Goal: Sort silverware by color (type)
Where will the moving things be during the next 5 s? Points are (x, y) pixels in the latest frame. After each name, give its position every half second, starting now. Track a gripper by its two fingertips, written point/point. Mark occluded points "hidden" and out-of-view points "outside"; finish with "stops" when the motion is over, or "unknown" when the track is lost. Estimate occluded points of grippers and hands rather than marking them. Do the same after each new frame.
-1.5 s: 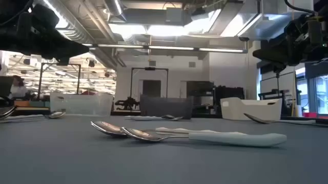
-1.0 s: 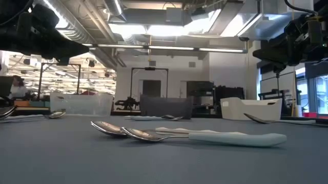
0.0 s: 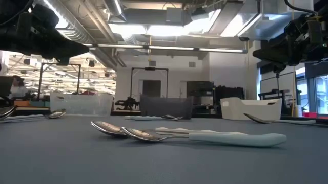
all-metal spoon: (283, 122) (283, 122) (283, 122) (283, 122) (283, 122) (283, 122) (281, 120) (258, 84) (247, 75) (250, 91) hidden
robot's left gripper: (88, 49)/(88, 49) (89, 50)/(89, 50) (89, 19)/(89, 19) (97, 15)/(97, 15) (99, 18)/(99, 18) stops
robot's right gripper: (254, 55)/(254, 55) (254, 54)/(254, 54) (251, 49)/(251, 49) (250, 70)/(250, 70) (270, 104)/(273, 103) (278, 124)/(281, 123) (276, 123)/(276, 123) (249, 82)/(250, 82) (240, 73)/(240, 72) (244, 93)/(244, 92) (246, 98)/(248, 96)

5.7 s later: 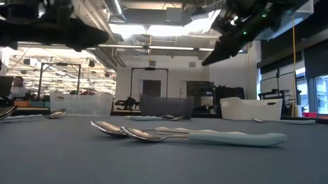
all-metal spoon: (4, 114) (4, 114) (4, 114) (4, 114) (5, 114) (7, 116) hidden (36, 96) (113, 58) (162, 45) (170, 43)
robot's left gripper: (109, 39)/(109, 36) (110, 52)/(113, 47) (24, 73)/(26, 63) (22, 93)/(20, 93) (13, 111)/(8, 110) (11, 125)/(6, 122) (12, 124)/(9, 122) (51, 95)/(51, 95) (136, 26)/(136, 26) outside outside
robot's right gripper: (202, 64)/(202, 64) (197, 47)/(195, 47) (202, 42)/(198, 44) (201, 43)/(198, 44) (201, 43)/(198, 44) (202, 44)/(198, 45) (202, 44)/(199, 45) (201, 41)/(198, 43) (192, 49)/(188, 50) (175, 34)/(173, 39) (163, 41)/(162, 43)

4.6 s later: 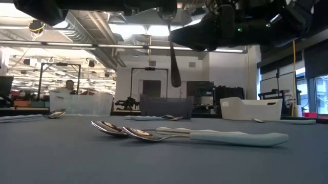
all-metal spoon: (171, 43) (170, 43) (191, 41) (223, 51) (238, 83) (245, 96) hidden hidden hidden hidden hidden
robot's left gripper: outside (166, 1)/(166, 1) (155, 7)/(159, 6) (155, 25)/(160, 24) (154, 59)/(157, 59) (149, 69)/(152, 68) (111, 78)/(116, 77) (51, 96)/(57, 99) (33, 108)/(39, 112) (32, 116)/(36, 119) (37, 117)/(37, 117)
robot's right gripper: (172, 35)/(170, 39) (163, 41)/(163, 42) (173, 49)/(173, 49) (223, 56)/(223, 56) (236, 87)/(236, 87) (241, 95)/(243, 94) (230, 83)/(234, 82) (201, 59)/(203, 60) (194, 59)/(194, 59) (193, 61)/(193, 62) (195, 65)/(195, 66)

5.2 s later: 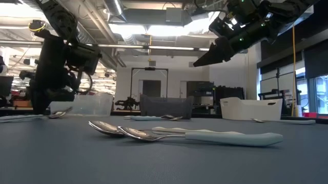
all-metal fork: (38, 114) (70, 89) (141, 65) (149, 67) (153, 70) (158, 74) (194, 55) (234, 67) (258, 84) (253, 98) hidden
robot's left gripper: (38, 114)/(38, 114) (79, 87)/(79, 87) (145, 62)/(145, 62) (152, 64)/(152, 64) (159, 63)/(159, 64) (161, 62)/(163, 64) (158, 50)/(159, 53) (157, 53)/(158, 56) stops
robot's right gripper: (194, 65)/(195, 65) (197, 60)/(198, 62) (187, 45)/(185, 51) (170, 52)/(171, 57) (164, 47)/(166, 51) (167, 55)/(167, 55) (194, 38)/(194, 38) (228, 51)/(228, 51) (249, 75)/(249, 75) (249, 92)/(249, 90) (240, 78)/(244, 74)

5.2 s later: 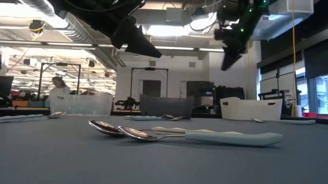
blue-handled fork: (155, 118) (155, 118) (155, 118) (156, 118) (160, 117) (165, 108) (162, 82) (164, 75) (163, 80) hidden hidden
robot's left gripper: (158, 54)/(160, 55) (148, 85)/(151, 85) (148, 112)/(151, 113) (149, 121)/(151, 121) (154, 119)/(154, 119) (161, 111)/(161, 111) (165, 76)/(166, 76) (160, 76)/(161, 77) (159, 82)/(161, 82) (165, 67)/(168, 66) (169, 60)/(170, 59)
robot's right gripper: (221, 70)/(224, 70) (200, 79)/(198, 80) (199, 80)/(197, 81) (197, 87)/(196, 88) (194, 90)/(193, 90) (196, 92)/(194, 92) (211, 65)/(207, 67) (213, 64)/(208, 66) (212, 62)/(207, 65) (210, 55)/(205, 60) (217, 63)/(208, 68)

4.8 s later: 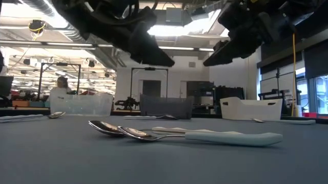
blue-handled spoon: (200, 136) (200, 136) (196, 136) (189, 135) (189, 134) (188, 129) (182, 104) (176, 78) (172, 68) (169, 81) (167, 95)
white-handled spoon: (166, 130) (166, 130) (163, 130) (158, 129) stops
robot's left gripper: (171, 65)/(173, 64) (158, 53)/(159, 51) (126, 72)/(118, 70) (109, 75)/(95, 72) (107, 66)/(91, 62) (113, 13)/(105, 4) (96, 22)/(88, 14) (89, 34)/(81, 26) (104, 43)/(100, 38) (112, 51)/(110, 47) (114, 58)/(113, 55)
robot's right gripper: (213, 59)/(206, 64) (219, 62)/(208, 69) (237, 91)/(216, 99) (202, 136)/(190, 131) (203, 148)/(198, 145) (203, 132)/(202, 131) (171, 59)/(171, 60) (167, 63)/(168, 63) (174, 67)/(174, 67) (171, 84)/(171, 84) (168, 95)/(168, 95)

